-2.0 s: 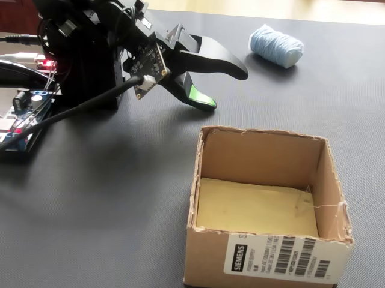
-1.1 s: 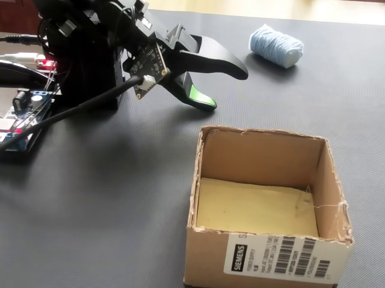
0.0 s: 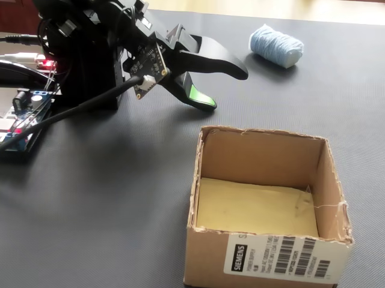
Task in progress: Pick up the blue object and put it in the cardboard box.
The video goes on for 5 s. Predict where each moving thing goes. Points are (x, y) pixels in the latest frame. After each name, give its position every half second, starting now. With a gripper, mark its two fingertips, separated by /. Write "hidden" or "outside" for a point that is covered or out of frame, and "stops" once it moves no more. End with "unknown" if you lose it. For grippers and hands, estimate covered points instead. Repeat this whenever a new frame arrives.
black robot gripper: (215, 107)/(246, 76) (215, 107)/(246, 76) (215, 107)/(246, 76) (215, 106)/(246, 75) (215, 98)/(244, 64) (211, 84)/(234, 44) (215, 69)/(235, 29) (248, 38)/(268, 0) (264, 62)/(288, 25) (263, 64)/(290, 32) (268, 62)/(287, 37)

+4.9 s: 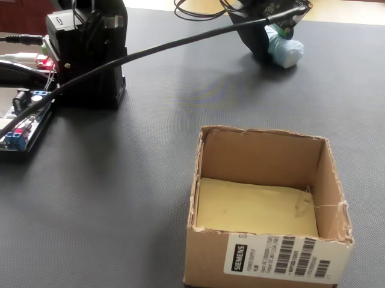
light blue yarn spool: (277, 46) (279, 43) (282, 41) (272, 45) (272, 45) (276, 45) (297, 40) (320, 42) (301, 79) (291, 177) (290, 179)
black robot gripper: (268, 63)/(288, 37) (267, 52)/(280, 38) (265, 41)/(271, 39) (245, 42)/(265, 17) (248, 49)/(272, 23) (251, 56)/(278, 30) (275, 49)/(300, 24) (308, 49)/(332, 22) (289, 71)/(323, 56) (282, 113)/(303, 95) (295, 87)/(326, 40)

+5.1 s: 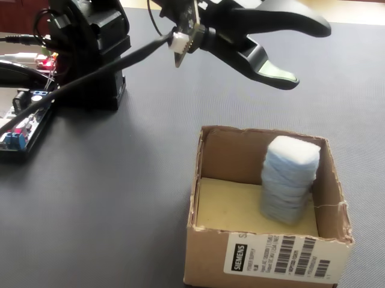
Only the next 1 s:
black robot gripper: (297, 83)/(329, 32) (242, 79)/(264, 35) (216, 102)/(246, 66)

